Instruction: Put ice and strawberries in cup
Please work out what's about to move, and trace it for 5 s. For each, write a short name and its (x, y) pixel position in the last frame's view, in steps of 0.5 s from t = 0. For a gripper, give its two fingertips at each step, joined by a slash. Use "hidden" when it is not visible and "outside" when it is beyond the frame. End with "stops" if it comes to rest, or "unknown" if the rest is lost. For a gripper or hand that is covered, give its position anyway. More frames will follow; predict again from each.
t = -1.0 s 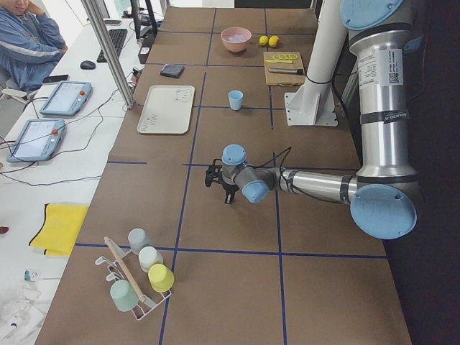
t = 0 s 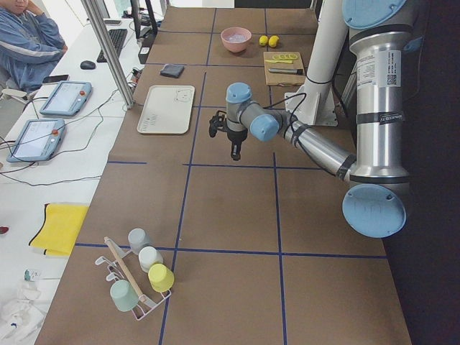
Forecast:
small red strawberry: (236, 157) (236, 135) (236, 119) (243, 100) (243, 94) (240, 93) (236, 92) (235, 93) hidden hidden hidden
robot's left gripper: (236, 159)/(237, 154) (237, 133)/(238, 128) (240, 111)/(241, 107) (246, 98)/(246, 94) (239, 88)/(239, 85) (234, 91)/(233, 88) (235, 93)/(235, 90) (236, 94)/(235, 84) (229, 103)/(229, 92) (208, 131)/(214, 118) (192, 180)/(202, 161)

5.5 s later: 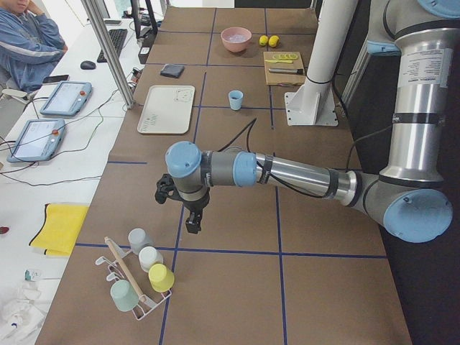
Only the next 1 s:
robot's left gripper: (200, 235)/(207, 209) (210, 254)/(214, 226) (216, 262)/(219, 233)

